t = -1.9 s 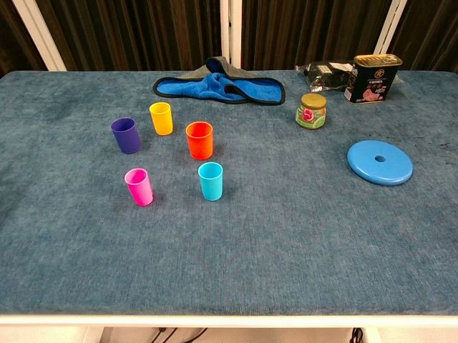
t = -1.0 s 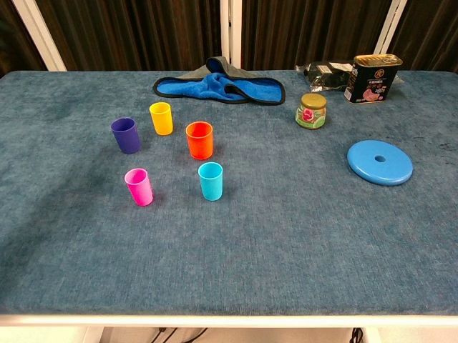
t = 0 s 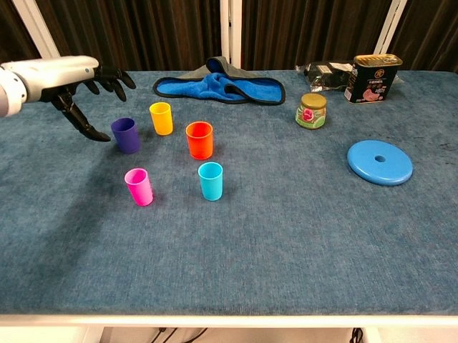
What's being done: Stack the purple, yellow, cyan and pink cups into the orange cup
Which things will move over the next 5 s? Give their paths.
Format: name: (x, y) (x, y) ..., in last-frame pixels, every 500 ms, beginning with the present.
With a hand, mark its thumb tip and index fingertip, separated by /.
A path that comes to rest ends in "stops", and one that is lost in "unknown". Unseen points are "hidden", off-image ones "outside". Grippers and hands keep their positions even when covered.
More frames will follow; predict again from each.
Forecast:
purple cup: (126, 136) (126, 136) (126, 136) (127, 132) (139, 101) (180, 93) (198, 116) (199, 121) (200, 139) stops
five-fingered robot hand: (110, 139)/(135, 88) (119, 147)/(139, 112) (125, 143)/(140, 120) (130, 138)/(137, 120) (141, 109)/(150, 86) (183, 99)/(192, 77) (200, 121)/(212, 99) (195, 117)/(218, 81) (172, 106)/(194, 68) (154, 117)/(171, 89) (155, 124)/(170, 102)

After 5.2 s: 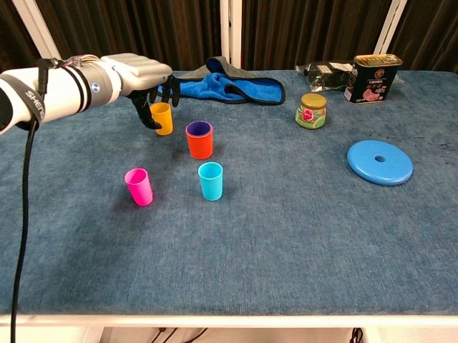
yellow cup: (162, 119) (162, 119) (171, 105) (195, 96) (194, 116) (200, 136) (200, 136) hidden hidden hidden hidden
cyan cup: (211, 181) (211, 181) (211, 181) (211, 181) (211, 181) (211, 181) (211, 181) (211, 181) (211, 181) (211, 181) (200, 153)
five-fingered robot hand: (161, 126)/(175, 106) (166, 124)/(172, 109) (175, 111)/(180, 96) (198, 103)/(204, 86) (198, 124)/(204, 107) (198, 126)/(227, 91) (203, 143)/(243, 104) (210, 177)/(250, 141) (211, 188)/(245, 155) (208, 195)/(233, 171) (202, 169)/(217, 147)

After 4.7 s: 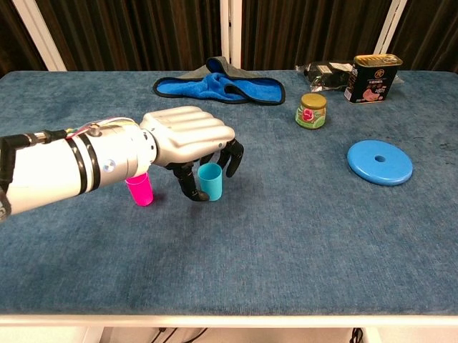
cyan cup: (210, 182) (196, 139) (188, 109) (201, 110) (199, 115) (199, 127) (199, 135) stops
five-fingered robot hand: (208, 197)/(229, 176) (198, 154)/(211, 132) (194, 123)/(201, 101) (208, 121)/(212, 103) (205, 125)/(210, 108) (194, 127)/(213, 94) (160, 146)/(193, 100) (112, 188)/(156, 139) (128, 205)/(163, 162) (135, 205)/(157, 177) (141, 200)/(154, 179)

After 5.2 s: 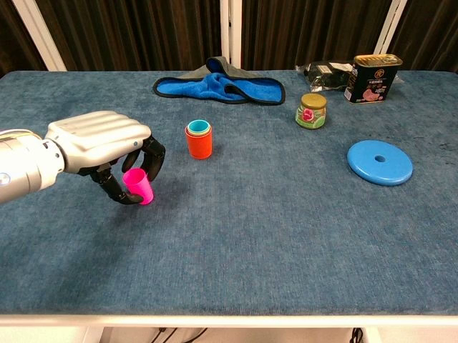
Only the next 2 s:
pink cup: (139, 186) (145, 113) (172, 104) (191, 110) (198, 125)
five-fingered robot hand: (142, 199)/(150, 180) (151, 127)/(156, 104) (179, 116)/(182, 96) (199, 120)/(199, 103) (200, 123)/(213, 95)

